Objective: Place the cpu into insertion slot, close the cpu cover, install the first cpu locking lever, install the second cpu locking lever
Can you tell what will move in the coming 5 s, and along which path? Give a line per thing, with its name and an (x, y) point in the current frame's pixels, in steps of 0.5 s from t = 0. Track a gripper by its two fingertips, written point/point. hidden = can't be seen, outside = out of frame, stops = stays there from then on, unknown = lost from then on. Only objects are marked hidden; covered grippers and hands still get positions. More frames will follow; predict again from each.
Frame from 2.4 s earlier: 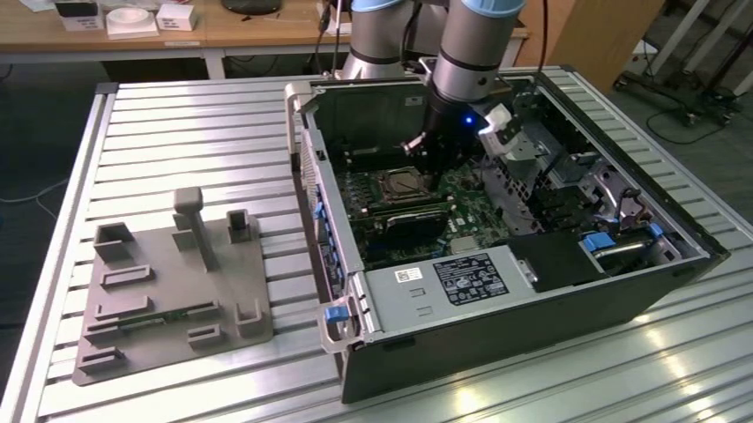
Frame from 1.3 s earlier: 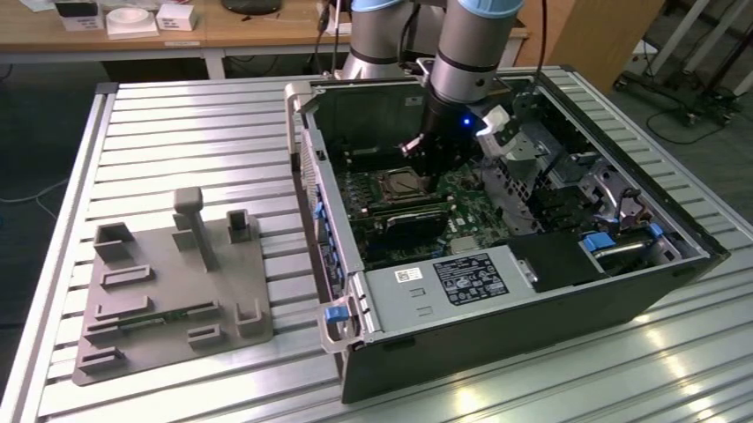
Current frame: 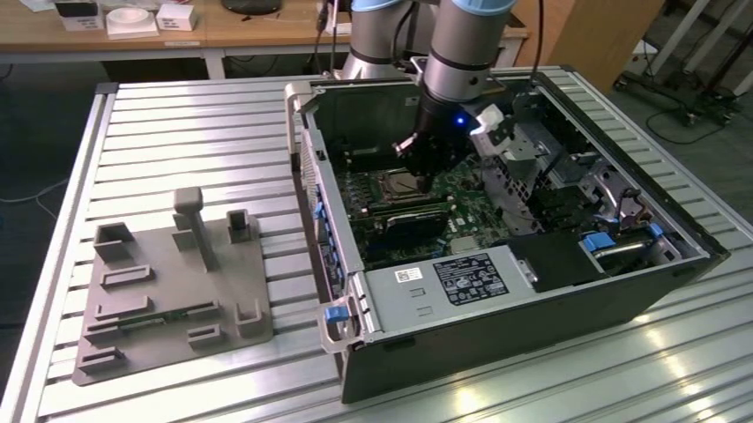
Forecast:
gripper: (423, 191)/(422, 191) (420, 191)/(420, 191) (416, 192)/(416, 192) (412, 193)/(411, 193) (408, 194)/(408, 194) (406, 196)/(405, 196) (404, 197)/(404, 198) stops

